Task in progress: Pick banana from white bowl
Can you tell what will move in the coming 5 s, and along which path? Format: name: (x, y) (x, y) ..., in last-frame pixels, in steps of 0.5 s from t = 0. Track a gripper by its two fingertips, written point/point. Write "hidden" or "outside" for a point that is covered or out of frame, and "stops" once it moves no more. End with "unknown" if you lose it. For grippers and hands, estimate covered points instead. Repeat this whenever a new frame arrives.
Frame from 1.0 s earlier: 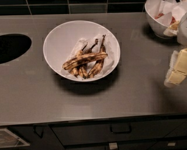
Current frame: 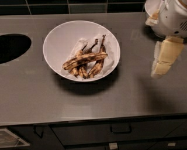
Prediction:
robot gripper: (147, 23)/(154, 76) (128, 20)/(140, 70) (114, 22)/(130, 69) (106, 23)/(123, 67) (101, 20)/(119, 64) (94, 20)/(112, 61) (89, 25)/(107, 62) (87, 31)/(102, 64) (87, 41)/(98, 64) (86, 43)/(97, 64) (85, 44)/(96, 65)

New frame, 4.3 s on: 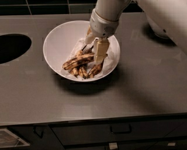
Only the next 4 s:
robot gripper: (87, 42)/(97, 64) (86, 44)/(96, 65) (85, 45)/(95, 66) (84, 47)/(94, 67) (84, 50)/(94, 68) (84, 50)/(94, 69) (85, 53)/(92, 67) (86, 55)/(90, 63) (86, 52)/(91, 60)

